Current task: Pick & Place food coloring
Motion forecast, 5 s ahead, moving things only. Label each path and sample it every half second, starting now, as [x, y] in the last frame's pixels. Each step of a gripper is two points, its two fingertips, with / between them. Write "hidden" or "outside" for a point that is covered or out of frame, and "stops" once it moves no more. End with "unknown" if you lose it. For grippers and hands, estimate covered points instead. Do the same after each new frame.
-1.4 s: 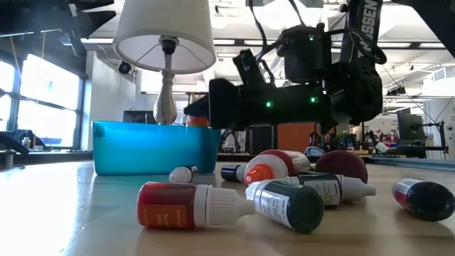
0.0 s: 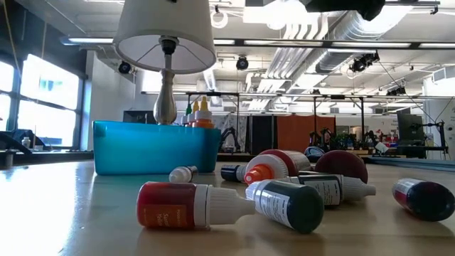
large red food coloring bottle: [279, 168] [279, 168] [279, 168] [283, 168] [282, 168] [259, 170] [238, 171] [227, 173] [237, 171] [203, 116] [156, 47]
small dark green bottle: [330, 190] [330, 190] [330, 190] [336, 190] [341, 191] stops
robot's left gripper: outside [239, 64]/[219, 66] [245, 119]/[208, 136] [284, 135]/[255, 145] [287, 137]/[258, 148] [269, 153]/[240, 162] [236, 167]/[210, 172] [242, 175]/[203, 184] [245, 183]/[216, 190] [311, 56]/[294, 74] outside
robot's right gripper: [302, 2]/[304, 14] outside outside outside [361, 1]/[351, 20] [391, 86]/[379, 97] [382, 90]/[372, 100] [382, 90]/[371, 99] [380, 88]/[369, 98] stops

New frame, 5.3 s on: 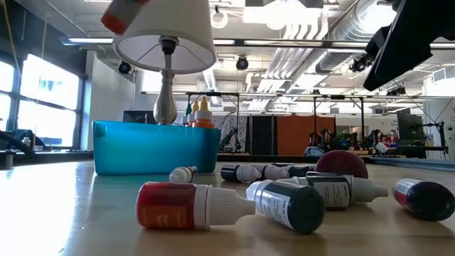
large red food coloring bottle: [128, 6] [142, 55] [156, 105] [162, 131] [162, 138] [162, 138] [161, 138] [161, 138] [166, 138] [171, 139] [176, 139]
robot's left gripper: [149, 7]/[143, 6] [158, 72]/[160, 68] [163, 104]/[167, 101] [165, 122]/[172, 122] [162, 126]/[172, 126] [168, 93]/[178, 91] [146, 78]/[149, 73] [146, 120]/[146, 120] [154, 137]/[154, 137] [167, 139]/[167, 139] [172, 129]/[172, 129]
robot's right gripper: [374, 83]/[362, 93] [365, 80]/[354, 88] [330, 79]/[325, 85] [328, 80]/[322, 86] stops

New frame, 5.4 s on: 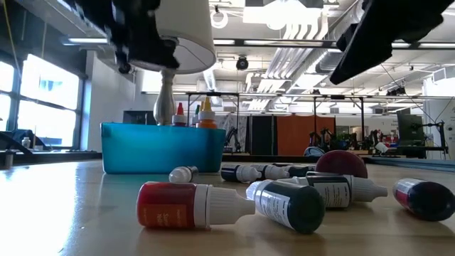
large crimson food coloring bottle: [341, 171] [341, 171] [341, 171] [328, 170] [313, 169] [290, 135] [266, 94] [242, 52] [220, 71] [218, 65] [218, 64]
robot's left gripper: [179, 60]/[179, 60] [182, 14]/[180, 8] [185, 19]/[183, 11] [187, 23]/[186, 15] [187, 23]/[187, 15] [187, 24]/[187, 16] [187, 25]/[186, 18] [181, 29]/[180, 21] [173, 46]/[169, 42] [198, 10]/[193, 4] [209, 2]/outside
robot's right gripper: [340, 82]/[330, 89] [392, 145]/[360, 138] [356, 162]/[330, 155] [352, 175]/[326, 168] [347, 185]/[321, 175] [335, 188]/[314, 180] [305, 102]/[293, 102] [269, 66]/[259, 61] [243, 69]/[233, 61] [250, 69]/[238, 62] [250, 69]/[239, 62]

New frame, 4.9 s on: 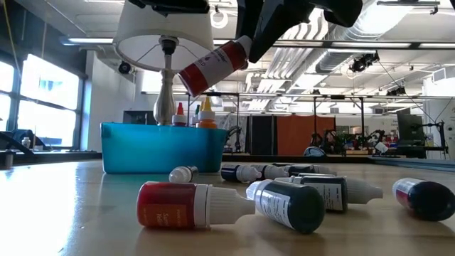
large crimson food coloring bottle: [218, 64] [221, 67] [223, 73] [216, 72] [209, 68] [199, 63] [200, 64] [200, 63] [200, 58] [151, 0] [165, 22]
robot's left gripper: [208, 6]/[206, 2] [209, 11]/[207, 5] [219, 52]/[217, 44] [221, 50]/[219, 39] [216, 58]/[217, 51] [219, 71]/[221, 67] [220, 70]/[220, 68] [219, 71]/[220, 68] [216, 63]/[218, 60] outside [189, 18]/[188, 8]
robot's right gripper: [250, 69]/[239, 62] [251, 70]/[240, 63] [265, 77]/[255, 71] [243, 75]/[237, 68] [240, 73]/[234, 67] [229, 67]/[223, 60] [230, 70]/[223, 63] [231, 67]/[224, 59] [256, 47]/[251, 34] [271, 44]/[279, 32] [232, 50]/[243, 45]

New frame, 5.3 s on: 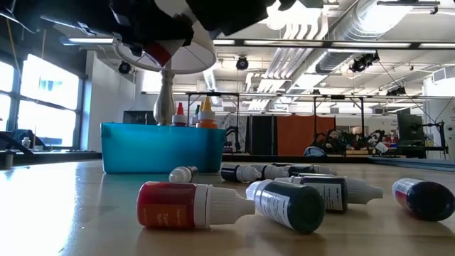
large crimson food coloring bottle: [173, 36] [170, 36] [170, 36] [171, 36] [170, 38] [168, 60] [173, 96] [180, 117] [181, 129] [181, 137] [182, 137]
robot's left gripper: [189, 38]/[192, 31] [189, 40]/[191, 34] [189, 41]/[191, 33] [189, 41]/[191, 34] [189, 42]/[191, 35] [184, 59]/[188, 53] [187, 104]/[194, 102] [190, 124]/[198, 123] [191, 126]/[198, 125] [193, 122]/[205, 122] [196, 95]/[206, 94]
robot's right gripper: [211, 44]/[223, 40] [175, 23]/[187, 22] outside [152, 7]/[163, 11] [164, 15]/[175, 15] outside outside outside outside outside outside

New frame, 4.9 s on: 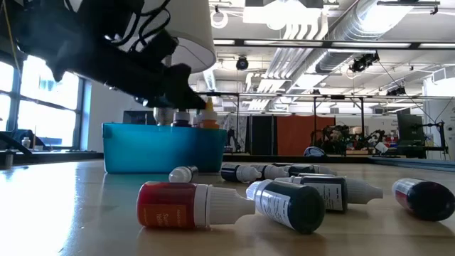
small black white-capped bottle: [310, 173] [310, 173] [310, 173] [310, 173] [310, 173] [291, 165] [242, 147] [194, 129] [168, 159] [165, 166] [165, 166]
robot's left gripper: [195, 104]/[206, 103] [183, 40]/[191, 35] [153, 30]/[148, 12] [150, 75]/[145, 54] [165, 85]/[165, 64] [168, 85]/[174, 66] [139, 99]/[142, 87] [90, 109]/[92, 112] [96, 106]/[98, 109] [134, 100]/[143, 84] [167, 153]/[183, 139]
robot's right gripper: outside outside [293, 131]/[294, 132] [310, 172]/[307, 171] [314, 180]/[310, 177] [310, 182]/[309, 181] [214, 94]/[217, 95] [175, 120]/[179, 118] [175, 124]/[182, 120] [239, 81]/[243, 80] [275, 68]/[278, 62]

